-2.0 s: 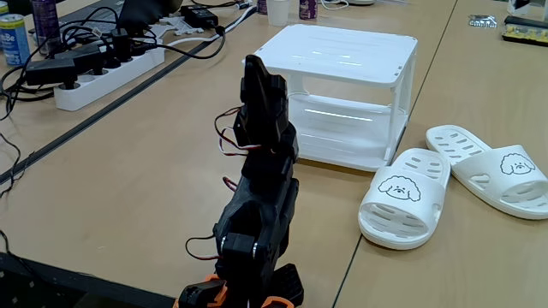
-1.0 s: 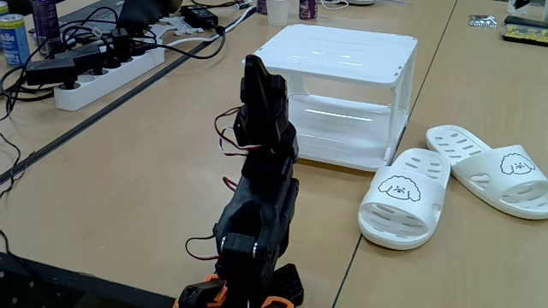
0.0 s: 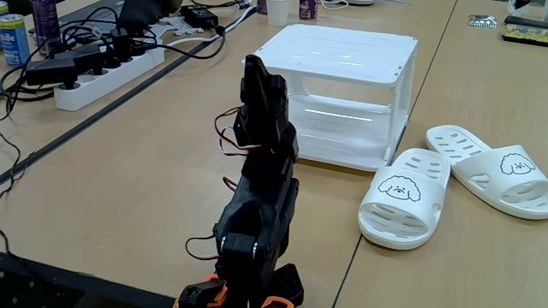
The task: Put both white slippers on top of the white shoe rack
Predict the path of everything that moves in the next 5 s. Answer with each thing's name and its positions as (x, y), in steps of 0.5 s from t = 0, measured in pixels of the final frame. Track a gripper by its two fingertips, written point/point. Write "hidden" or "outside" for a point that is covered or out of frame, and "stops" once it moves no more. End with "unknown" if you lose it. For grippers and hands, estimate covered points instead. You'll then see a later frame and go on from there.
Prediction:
gripper: (254, 56)/(254, 54) (254, 56)/(254, 54) (254, 56)/(254, 54) (254, 56)/(254, 54) (254, 56)/(254, 54) (258, 40)/(258, 39) outside outside (373, 118)/(372, 119) (366, 167)/(357, 175) (388, 177)/(378, 186)

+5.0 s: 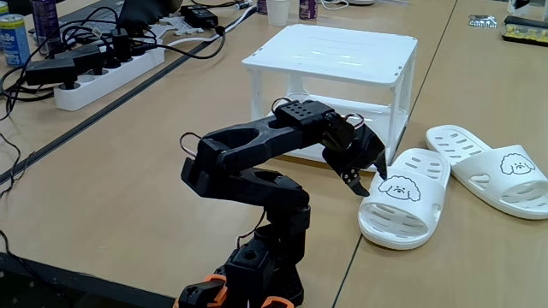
white slipper with dog print: (404, 197) (404, 197) (404, 196) (402, 195) (400, 190) (413, 169) (451, 105) (423, 66) (379, 37) (342, 14) (334, 18)
gripper: (388, 177)/(378, 186) (391, 190)/(382, 199) (397, 188)/(389, 198) (403, 188)/(393, 202) (394, 177)/(385, 191) (406, 160)/(405, 162) (438, 90)/(438, 92) (426, 9)/(425, 11) outside/(341, 2) outside (329, 8)/(329, 10)

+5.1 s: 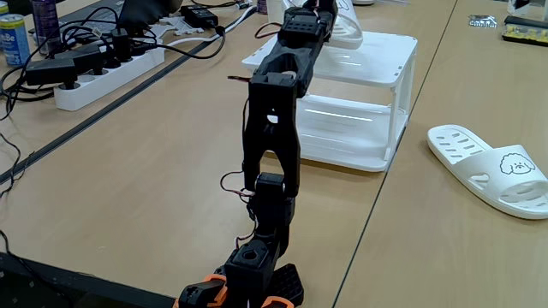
white slipper with dog print: (332, 19) (330, 24) (329, 20) (328, 15) (283, 23) (230, 57) (217, 94) (219, 105) stops
gripper: (329, 6)/(329, 8) (330, 8)/(326, 18) (330, 6)/(325, 22) outside/(325, 5) outside/(284, 3) outside/(305, 8) outside/(278, 8) (222, 4)/(219, 20) (164, 37)/(163, 54) (160, 71)/(159, 93) (196, 113)/(194, 133)

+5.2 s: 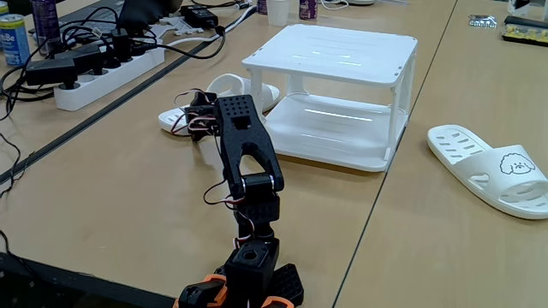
white slipper with dog print: (219, 105) (219, 105) (219, 105) (218, 91) (216, 76) (190, 54) (200, 24) (275, 8) (360, 7) (415, 33) (470, 60)
gripper: (198, 115)/(196, 135) (189, 116)/(187, 136) (182, 117)/(180, 137) (183, 129)/(182, 136) (182, 122)/(182, 126) (152, 81)/(151, 86) (155, 67)/(155, 71) (167, 0)/(166, 6) outside outside (432, 23)/(429, 29)

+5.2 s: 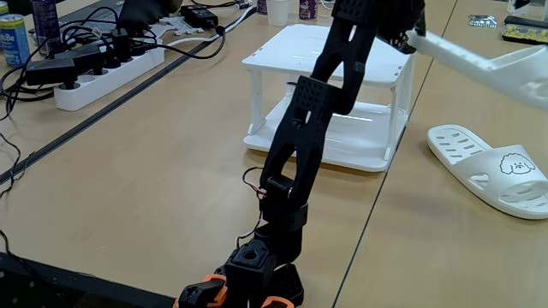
white slipper with dog print: (492, 70) (467, 125) (448, 151) (444, 162) (446, 182) (444, 203) (444, 203) (444, 203) (444, 203) (439, 200) (439, 198)
gripper: (425, 38)/(421, 43) (399, 70)/(395, 74) (371, 97)/(367, 102) (367, 121)/(364, 126) (368, 146)/(365, 151) (372, 152)/(365, 163) (441, 118)/(434, 129) (513, 149)/(512, 150) (529, 211)/(529, 212) (472, 225)/(471, 225) (443, 212)/(442, 212)

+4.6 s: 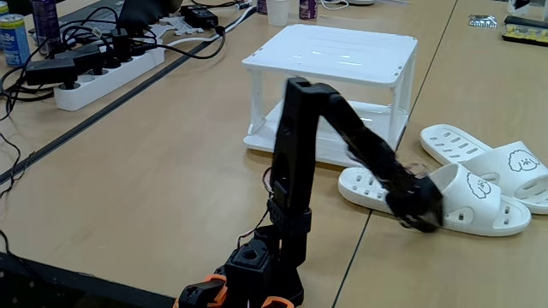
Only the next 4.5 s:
white slipper with dog print: (438, 199) (439, 198) (439, 198) (432, 195) (403, 184) (391, 181) (383, 172) (376, 190) (374, 195) (374, 195)
gripper: (444, 225)/(443, 226) (457, 217)/(456, 217) (519, 205)/(518, 206) (523, 215)/(522, 215) (455, 209)/(454, 210) (411, 192)/(410, 193) (381, 174)/(381, 174) (278, 155)/(278, 156) (352, 128)/(352, 128) (439, 180)/(438, 181)

